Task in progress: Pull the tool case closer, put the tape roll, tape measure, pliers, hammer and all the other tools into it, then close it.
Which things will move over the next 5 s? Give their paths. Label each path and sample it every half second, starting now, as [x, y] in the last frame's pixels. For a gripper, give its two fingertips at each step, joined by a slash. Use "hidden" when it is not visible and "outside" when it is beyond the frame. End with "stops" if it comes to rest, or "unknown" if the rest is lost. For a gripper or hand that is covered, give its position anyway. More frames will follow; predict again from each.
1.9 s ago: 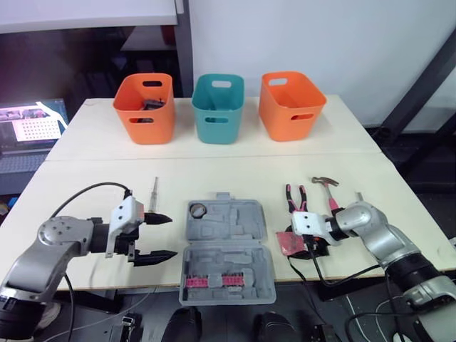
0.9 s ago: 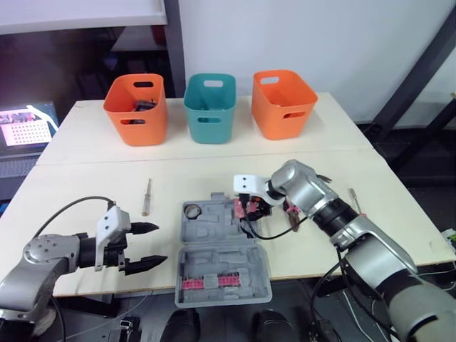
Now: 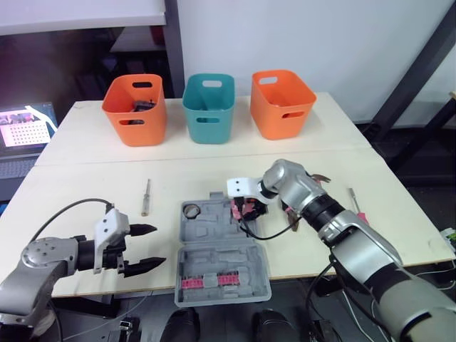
left gripper: [158, 229]/[167, 259] [157, 229]/[167, 259] [160, 229]/[168, 258] [162, 226]/[170, 256] [160, 227]/[169, 256] [160, 224]/[169, 254] [133, 211]/[148, 234] [81, 218]/[104, 231] [87, 201]/[109, 216] [175, 181]/[182, 209] [201, 181]/[201, 213]
right gripper: [241, 199]/[240, 219] [239, 199]/[237, 220] [237, 185]/[236, 214] [245, 195]/[242, 209] [242, 199]/[239, 212] [243, 203]/[239, 214] [280, 196]/[268, 216] [355, 213]/[330, 226] [368, 211]/[340, 224] [339, 207]/[311, 221] [315, 213]/[295, 224]

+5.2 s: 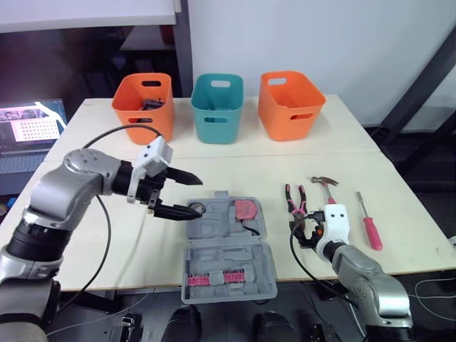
pink and black pliers: [297, 207] [294, 207] [291, 203] [289, 203] [289, 203] [286, 202] [255, 200] [220, 213] [212, 225] [210, 228] [210, 228]
left gripper: [203, 183]/[202, 215] [199, 179]/[202, 209] [199, 177]/[202, 207] [199, 177]/[202, 207] [199, 178]/[203, 207] [193, 182]/[198, 210] [165, 198]/[172, 223] [137, 218]/[148, 242] [130, 220]/[143, 245] [135, 218]/[147, 243] [143, 216]/[154, 242]
right gripper: [306, 216]/[291, 225] [304, 217]/[287, 224] [301, 217]/[294, 222] [301, 217]/[294, 222] [300, 213]/[285, 218] [297, 211]/[291, 216] [271, 201]/[267, 210] [235, 206]/[233, 217] [226, 219]/[224, 227] [222, 221]/[221, 228] [219, 220]/[218, 226]

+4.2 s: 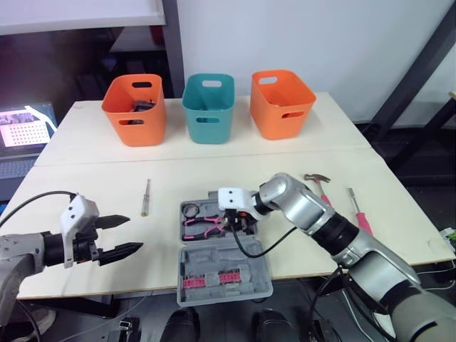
left gripper: [130, 219]/[143, 244] [138, 217]/[150, 243] [146, 216]/[157, 242] [154, 215]/[163, 242] [158, 214]/[167, 242] [162, 216]/[170, 244] [162, 214]/[170, 241] [159, 209]/[168, 235] [147, 208]/[158, 233] [105, 224]/[119, 246] [117, 227]/[128, 252]
right gripper: [224, 222]/[223, 229] [221, 221]/[220, 227] [217, 219]/[216, 225] [215, 219]/[214, 224] [215, 224]/[214, 229] [215, 228]/[214, 233] [215, 228]/[214, 232] [233, 218]/[231, 225] [269, 210]/[265, 221] [334, 224]/[320, 242] [322, 221]/[311, 244]

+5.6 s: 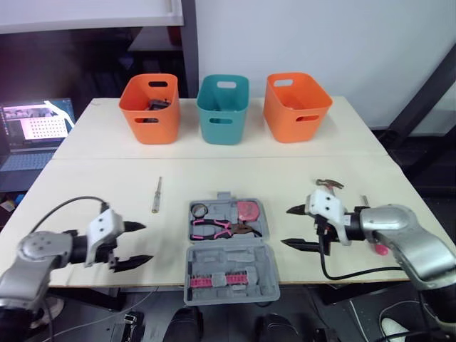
pink tape measure: [248, 211] [246, 210] [247, 211] [248, 202] [249, 194] [243, 191] [241, 190] [241, 190] stops
pink and black pliers: [219, 229] [217, 229] [219, 231] [220, 219] [222, 207] [217, 205] [215, 206] [216, 206] stops
grey tool case: [230, 251] [228, 251] [231, 252] [230, 239] [229, 226] [223, 222] [224, 223] stops
left gripper: [147, 227]/[154, 256] [175, 243]/[176, 246] [193, 246]/[195, 248] [194, 232]/[196, 233] [195, 217]/[197, 219] [190, 214]/[192, 216] [190, 217]/[191, 219] [189, 217]/[191, 219] [158, 213]/[164, 220] [105, 210]/[120, 224] [73, 212]/[96, 227]
right gripper: [286, 212]/[281, 241] [276, 237]/[275, 241] [266, 239]/[264, 242] [263, 229]/[261, 231] [259, 219]/[258, 221] [254, 215]/[252, 218] [253, 214]/[252, 216] [253, 214]/[252, 216] [273, 215]/[270, 223] [315, 215]/[304, 229] [353, 208]/[329, 223]

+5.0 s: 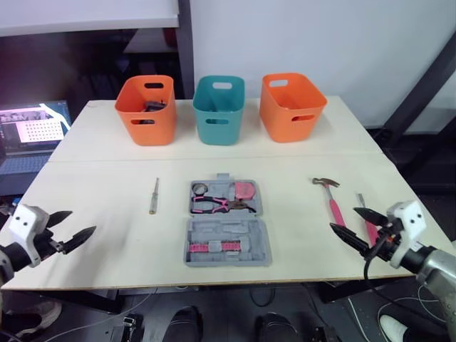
pink tape measure: [244, 190] [252, 192] stops
clear tester screwdriver: [155, 197] [162, 194] [162, 193] [163, 193] [162, 192] [170, 194] [193, 198] [205, 206] [210, 217] [219, 218] [224, 219]
left gripper: [73, 212]/[96, 227] [102, 209]/[127, 219] [148, 197]/[167, 197] [154, 197]/[168, 198] [158, 197]/[166, 198] [166, 196]/[171, 199] [186, 198]/[191, 204] [197, 204]/[200, 211] [200, 213]/[200, 220] [209, 213]/[209, 220] [214, 214]/[213, 221]
right gripper: [353, 208]/[329, 223] [303, 191]/[289, 216] [279, 186]/[269, 217] [282, 186]/[271, 216] [284, 185]/[273, 215] [288, 185]/[275, 215] [292, 189]/[277, 218] [290, 197]/[275, 227] [284, 207]/[270, 240] [283, 211]/[269, 243] [283, 211]/[269, 242]

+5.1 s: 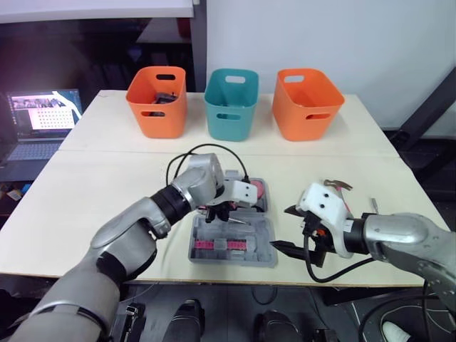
left gripper: [214, 214]/[213, 221] [214, 214]/[213, 221] [217, 208]/[218, 218] [220, 205]/[223, 214] [220, 212]/[222, 217] [223, 216]/[225, 220] [227, 220]/[229, 224] [156, 179]/[171, 196] [90, 190]/[113, 201] [137, 170]/[152, 191] [163, 176]/[173, 200]
right gripper: [284, 211]/[269, 242] [284, 211]/[270, 242] [284, 211]/[269, 243] [281, 210]/[268, 242] [279, 207]/[267, 240] [281, 204]/[269, 236] [284, 201]/[270, 232] [333, 202]/[310, 219] [405, 234]/[373, 244] [391, 225]/[361, 234] [378, 213]/[352, 224]

